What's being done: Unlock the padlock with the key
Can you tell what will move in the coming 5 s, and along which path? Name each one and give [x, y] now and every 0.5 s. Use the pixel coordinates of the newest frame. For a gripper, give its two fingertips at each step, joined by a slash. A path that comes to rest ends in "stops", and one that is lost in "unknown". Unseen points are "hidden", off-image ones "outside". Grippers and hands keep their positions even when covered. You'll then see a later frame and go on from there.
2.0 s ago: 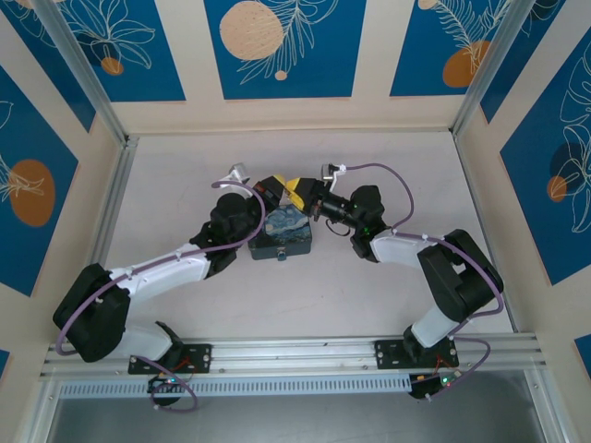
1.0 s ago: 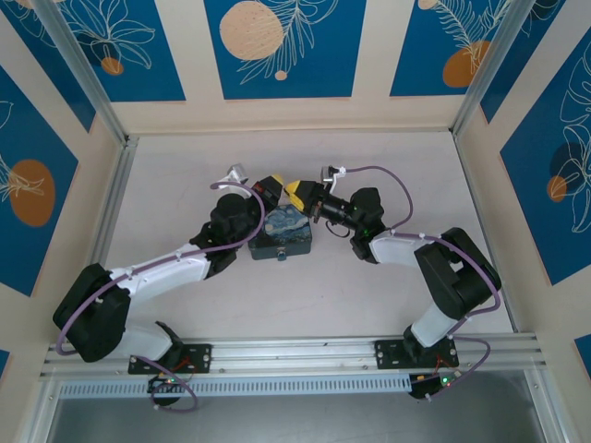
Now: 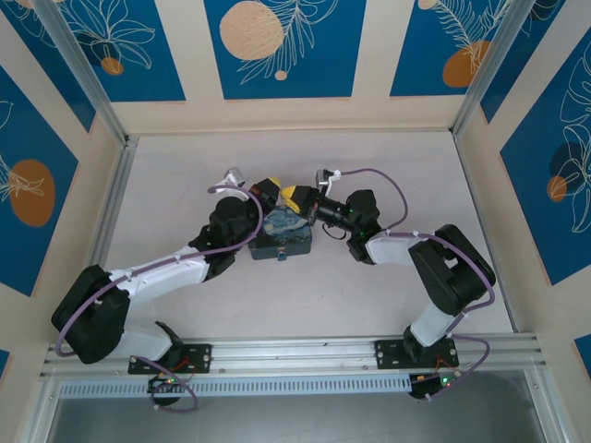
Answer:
blue Starry Night tin box: [279, 231] [279, 231] [279, 231] [279, 231] [279, 231] [280, 229] [285, 221] [288, 219] stops
small silver keys: [281, 198] [289, 203] [297, 208] [298, 217] [294, 221] stops
robot's left gripper: [276, 180]/[276, 180] [272, 186]/[276, 180] [239, 211]/[263, 193] [237, 266]/[267, 261] [259, 262]/[279, 263] [269, 262]/[286, 264] [281, 249]/[295, 251] [288, 248]/[301, 250] [293, 244]/[304, 243] stops
robot's right gripper: [284, 191]/[284, 192] [285, 191]/[285, 192] [304, 200]/[304, 201] [301, 215]/[302, 216] [296, 223]/[296, 223] [294, 221]/[295, 221] stops

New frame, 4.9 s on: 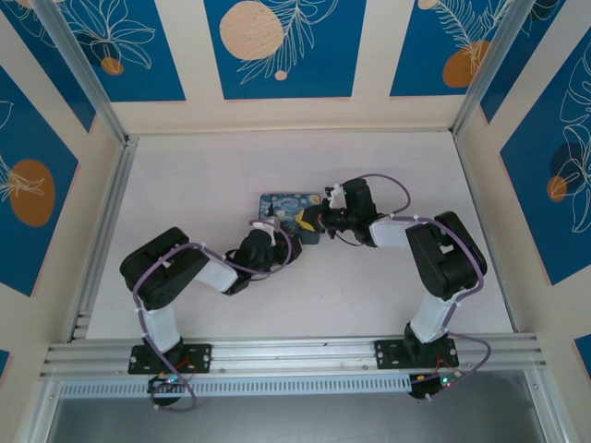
small silver keys: [294, 221] [294, 221] [294, 221] [294, 221] [295, 221] [304, 225] [313, 240] [313, 253] [309, 250] [307, 245] [305, 242]
robot's left gripper: [292, 245]/[301, 243] [295, 245]/[304, 243] [299, 249]/[307, 246] [296, 245]/[303, 242] [296, 242]/[298, 241] [295, 245]/[296, 245] [291, 243]/[292, 242] [290, 239]/[291, 238] [293, 234]/[294, 234] stops
robot's right gripper: [298, 218]/[298, 219] [298, 219]/[298, 219] [298, 219]/[298, 219] [299, 218]/[299, 219] [299, 218]/[300, 219] [309, 219]/[310, 220] [319, 248]/[319, 249] [319, 253]/[319, 253] [314, 252]/[314, 252] [312, 245]/[312, 246] [310, 241]/[310, 242]

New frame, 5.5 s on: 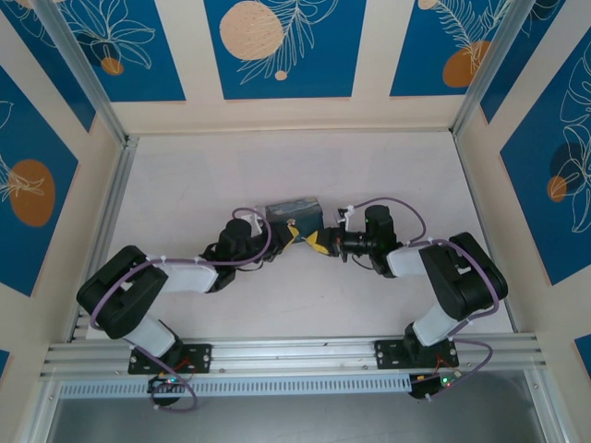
blue Starry Night tin box: [291, 221] [291, 221] [290, 221] [288, 218] [287, 217] [286, 216] [284, 216] [282, 215] [282, 214] [282, 213] [289, 212]
small silver keys: [304, 238] [303, 237] [302, 236] [301, 235] [300, 233] [300, 231] [298, 229] [297, 227] [297, 226] [297, 225] [301, 230]
robot's right gripper: [309, 240]/[309, 240] [308, 238]/[309, 239] [308, 237]/[308, 238] [306, 236]/[306, 236] [306, 234]/[306, 235] [306, 233]/[306, 233] [305, 229]/[305, 229] [302, 227]/[302, 227] [300, 223]/[300, 223] [297, 221]/[297, 222] [302, 221]/[304, 232]

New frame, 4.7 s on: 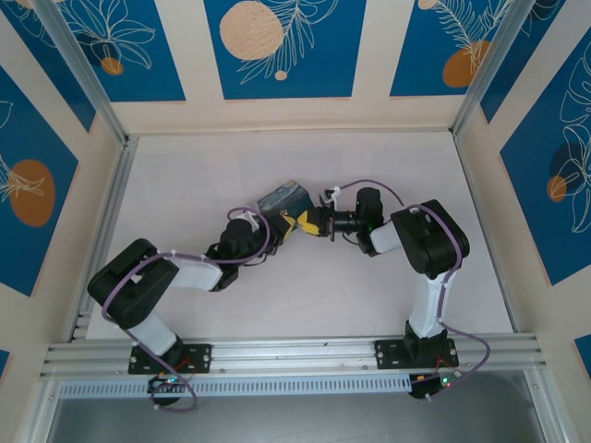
blue Starry Night tin box: [283, 212] [291, 213] [294, 218] [296, 221] [298, 222] [298, 222] [299, 222] [302, 224] stops
small blue padlock: [292, 220] [297, 225] [301, 235] [303, 237] stops
small silver keys: [297, 225] [304, 233] [309, 241] hidden hidden hidden [310, 247] [310, 251] hidden hidden hidden
robot's left gripper: [293, 223]/[293, 223] [301, 230]/[301, 230] [302, 240]/[303, 240] [304, 241]/[304, 241] [305, 242]/[305, 242] [304, 241]/[305, 240] [306, 241]/[306, 241] stops
robot's right gripper: [297, 220]/[298, 222] [308, 223]/[311, 236] [314, 227]/[324, 231] [310, 253]/[321, 248] [312, 252]/[322, 246] [313, 247]/[314, 246] [311, 242]/[319, 238] [313, 247]/[323, 241] [309, 249]/[318, 243] stops

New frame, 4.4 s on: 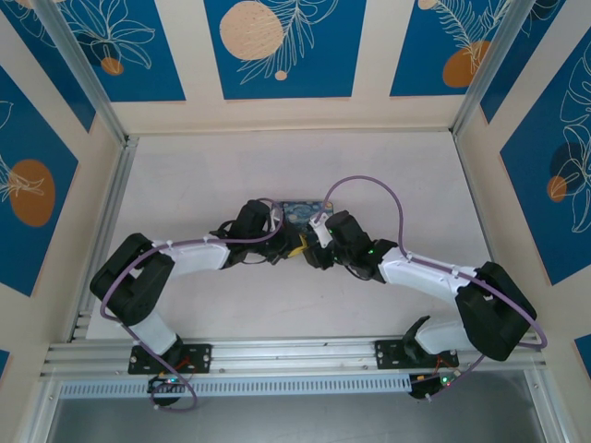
small blue padlock: [304, 242] [304, 241] [305, 240] [304, 238] [304, 236] [305, 237] [305, 243] [304, 248] [303, 254] [305, 246] [305, 245]
small silver keys: hidden hidden hidden hidden hidden [309, 250] [307, 254] [306, 258] [305, 262] [305, 257] [304, 256]
robot's left gripper: [303, 246]/[304, 245] [304, 246]/[304, 245] [305, 243]/[305, 243] [305, 243]/[305, 243] [304, 241]/[305, 240] [306, 238]/[306, 237] [303, 245]/[303, 245] [299, 255]/[300, 254] [281, 266]/[298, 257] [266, 252]/[290, 241] [263, 236]/[289, 225]
robot's right gripper: [307, 251]/[317, 244] [310, 252]/[320, 245] [310, 257]/[320, 251] [311, 251]/[318, 246] [311, 247]/[312, 247] [312, 245]/[312, 245] [314, 239]/[323, 238] [305, 253]/[316, 254] [306, 248]/[317, 250] [309, 229]/[319, 231] [307, 248]/[316, 249]

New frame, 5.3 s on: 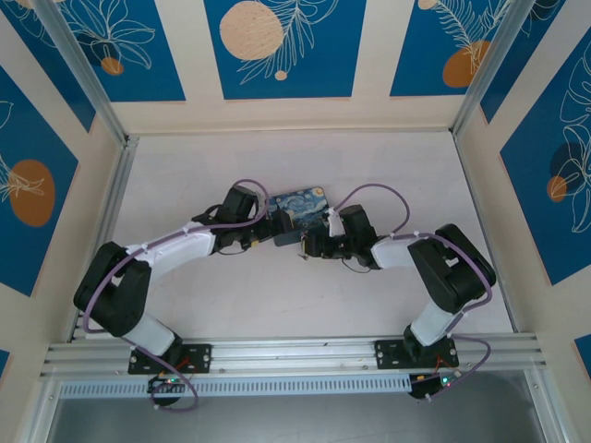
small blue padlock: [304, 245] [302, 245] [299, 242] [299, 242] [299, 242] [299, 241] [300, 241] [303, 241] [308, 240] [312, 240] [315, 239]
small silver keys: [303, 256] [298, 255] [288, 248] [289, 248] [289, 248] [289, 248] [291, 248] [294, 248] [300, 248] [305, 248] [307, 247]
robot's left gripper: [262, 237]/[288, 225] [262, 236]/[287, 224] [261, 235]/[286, 223] [261, 232]/[285, 220] [263, 225]/[287, 213] [264, 222]/[288, 209] [265, 220]/[288, 207] [264, 220]/[287, 207] [254, 222]/[282, 214] [256, 225]/[287, 224] [262, 224]/[292, 223]
robot's right gripper: [303, 247]/[312, 247] [299, 249]/[307, 248] [307, 247]/[308, 247] [313, 252]/[322, 253] [301, 248]/[311, 249] [297, 241]/[306, 243] [297, 239]/[304, 240] [300, 240]/[303, 241] [306, 241]/[308, 241] [311, 240]/[313, 240] [317, 234]/[318, 235]

